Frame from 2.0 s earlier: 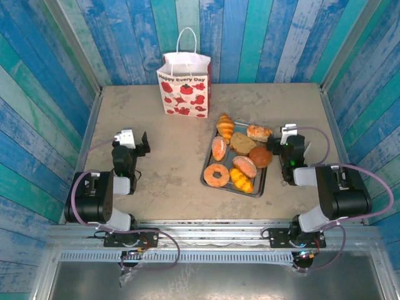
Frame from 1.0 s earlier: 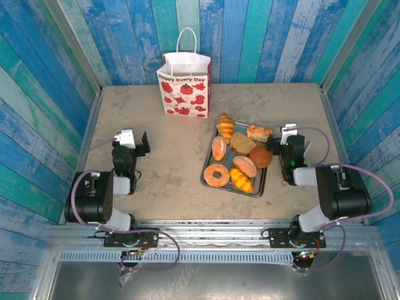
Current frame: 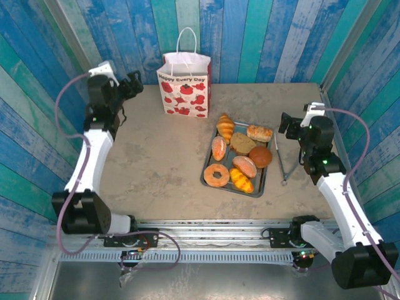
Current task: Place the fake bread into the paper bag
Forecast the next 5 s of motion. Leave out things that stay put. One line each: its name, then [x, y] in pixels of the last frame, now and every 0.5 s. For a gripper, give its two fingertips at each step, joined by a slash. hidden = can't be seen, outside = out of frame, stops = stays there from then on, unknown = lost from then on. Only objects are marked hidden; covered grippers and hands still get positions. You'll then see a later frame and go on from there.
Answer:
red and white paper bag: [185, 84] [185, 84] [185, 84] [185, 84] [185, 84] [184, 84] [176, 88] [171, 105] [174, 126] [176, 139] [181, 126]
robot's left gripper: [119, 81]/[138, 73] [138, 69]/[155, 63] [152, 68]/[166, 64] [154, 70]/[165, 67] [156, 67]/[163, 65] [159, 66]/[159, 66] [155, 73]/[155, 73] [142, 78]/[142, 78] [149, 105]/[149, 105] [157, 118]/[157, 118] [163, 97]/[164, 97]
robot's right gripper: [284, 114]/[309, 117] [280, 121]/[303, 125] [279, 121]/[303, 126] [279, 123]/[302, 128] [279, 124]/[302, 129] [279, 124]/[302, 129] [281, 123]/[305, 129] [283, 124]/[307, 129] [284, 128]/[309, 133] stops

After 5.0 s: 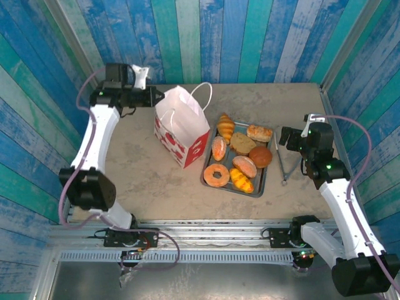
red and white paper bag: [181, 126] [180, 125] [180, 124] [180, 124] [180, 124] [180, 124] [180, 124] [181, 123] [183, 121] stops
robot's left gripper: [163, 96]/[164, 96] [153, 85]/[166, 83] [115, 100]/[135, 89] [134, 140]/[151, 130] [157, 140]/[178, 131] [159, 132]/[179, 121] [166, 126]/[182, 117] [170, 120]/[180, 115] [172, 117]/[173, 116] [164, 110]/[164, 110] [158, 104]/[158, 104]

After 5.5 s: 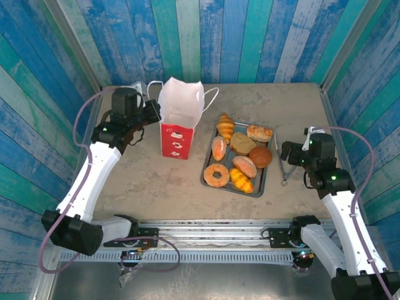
metal tongs with white tips: [289, 156] [289, 156] [289, 156] [289, 156] [289, 156] [289, 156] [299, 143] [278, 144] [258, 145] [238, 148] [229, 148]
robot's left gripper: [159, 106]/[159, 106] [143, 111]/[162, 105] [123, 125]/[144, 120] [119, 125]/[141, 120] [116, 126]/[138, 120] [114, 126]/[137, 120] [112, 129]/[135, 122] [119, 121]/[141, 114] [128, 115]/[149, 108] [127, 125]/[148, 119] [126, 127]/[147, 120]
robot's right gripper: [284, 144]/[309, 149] [282, 156]/[305, 163] [279, 167]/[302, 172] [276, 166]/[298, 172] [277, 164]/[297, 170] [279, 165]/[293, 170] [290, 149]/[299, 151] [290, 141]/[299, 143] [267, 146]/[276, 146] [238, 154]/[248, 153] [229, 155]/[240, 153]

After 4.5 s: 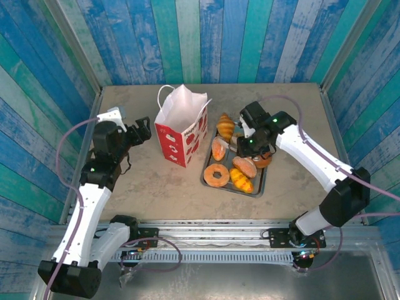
red and white paper bag: [182, 125] [182, 125] [182, 125] [182, 125] [182, 125] [182, 125] [182, 125] [182, 126] [177, 123] [170, 122] [168, 122]
metal tongs with white tips: [238, 148] [229, 148] [229, 149] [230, 149] [241, 139] [252, 131] [256, 126] [259, 117] [239, 93] [198, 92] [187, 107]
sugar-dusted oval bread roll: [219, 148] [219, 148] [219, 148] [219, 148] [226, 131] [237, 114] [241, 107] [244, 95] [220, 65] [173, 66] [165, 88]
robot's left gripper: [127, 125]/[148, 119] [126, 127]/[147, 120] [125, 126]/[146, 120] [124, 126]/[145, 120] [132, 107]/[153, 102] [154, 108]/[169, 106] [163, 107]/[166, 107] [163, 110]/[163, 110] [155, 112]/[155, 112] [149, 113]/[149, 113] [147, 113]/[147, 113]
robot's right gripper: [238, 154]/[247, 153] [229, 155]/[240, 153] [228, 156]/[239, 154] [229, 156]/[238, 155] [237, 147]/[245, 145] [250, 140]/[258, 138] [255, 137]/[263, 135] [257, 128]/[266, 127] [241, 100]/[249, 98] [196, 105]/[203, 100] [190, 117]/[197, 113]

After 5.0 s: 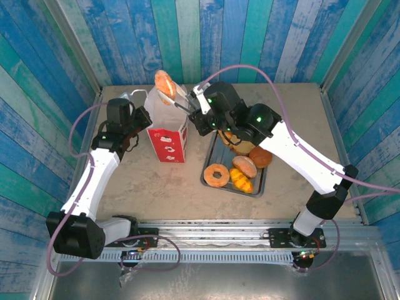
metal tongs with white tips: [187, 107] [189, 119] [187, 113] [199, 96] [226, 94] [248, 122] [239, 130] [236, 130] stops
sugar-dusted oval bread roll: [165, 88] [169, 106] [173, 127] hidden hidden hidden hidden hidden hidden hidden hidden
robot's left gripper: [147, 113]/[147, 113] [148, 115]/[148, 115] [148, 115]/[148, 115] [149, 113]/[150, 113] [140, 117]/[154, 110] [124, 118]/[144, 110] [115, 127]/[137, 119] stops
robot's right gripper: [190, 117]/[197, 113] [191, 129]/[199, 124] [190, 127]/[201, 120] [192, 109]/[203, 103] [241, 97]/[254, 94] [247, 132]/[258, 130] [240, 140]/[250, 138] [236, 139]/[247, 136] [234, 138]/[245, 135] stops

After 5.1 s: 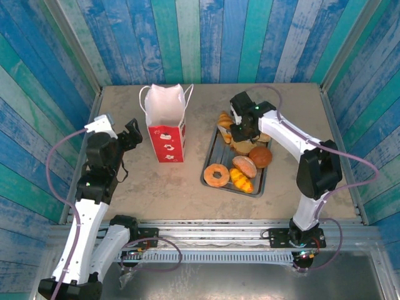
metal tongs with white tips: [234, 129] [239, 120] [246, 111] [247, 105] [225, 109] [203, 114] [185, 118] [189, 117] [213, 114] [237, 112] [252, 110]
golden brown croissant: [226, 126] [227, 108] [231, 90] [230, 77] [206, 87] [183, 96] [164, 108] [164, 127] stops
robot's left gripper: [113, 129]/[135, 120] [121, 121]/[141, 112] [127, 115]/[144, 106] [141, 113]/[151, 107] [142, 114]/[148, 110] [143, 114]/[147, 112] [143, 114]/[147, 111] [143, 114]/[147, 112] [140, 115]/[148, 109] [129, 119]/[144, 112] [121, 132]/[140, 124]
robot's right gripper: [236, 138]/[243, 136] [239, 128]/[246, 127] [246, 120]/[253, 118] [247, 110]/[255, 108] [203, 104]/[210, 100] [189, 119]/[197, 114] [188, 129]/[197, 123] [187, 128]/[198, 121] [190, 119]/[200, 112] [226, 107]/[239, 102] [264, 127]/[277, 125]

